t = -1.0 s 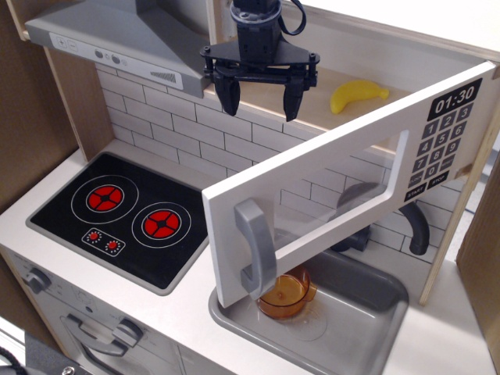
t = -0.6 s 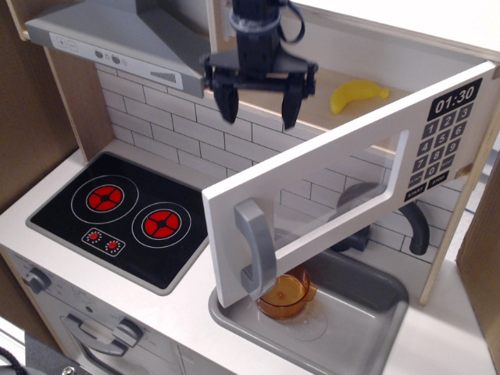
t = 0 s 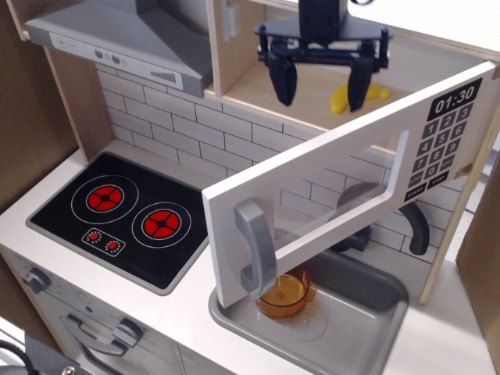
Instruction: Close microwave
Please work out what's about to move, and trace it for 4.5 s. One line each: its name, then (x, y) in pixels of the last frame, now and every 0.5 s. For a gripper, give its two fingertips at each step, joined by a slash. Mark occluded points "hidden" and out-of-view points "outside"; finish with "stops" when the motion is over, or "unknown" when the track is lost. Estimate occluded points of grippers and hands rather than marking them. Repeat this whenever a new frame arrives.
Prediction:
white microwave door: (351, 182) (351, 182) (352, 184) (350, 181) (349, 180) (336, 148) (332, 110) (342, 90) (348, 81) (348, 81)
black robot gripper: (287, 105)/(354, 110) (327, 83)/(404, 91) (382, 121)/(468, 132) (407, 184)/(492, 213) (359, 249)/(432, 273) (311, 220)/(376, 235) (278, 166)/(335, 180) (285, 131)/(339, 141) (286, 112)/(340, 120) (279, 128)/(333, 136)

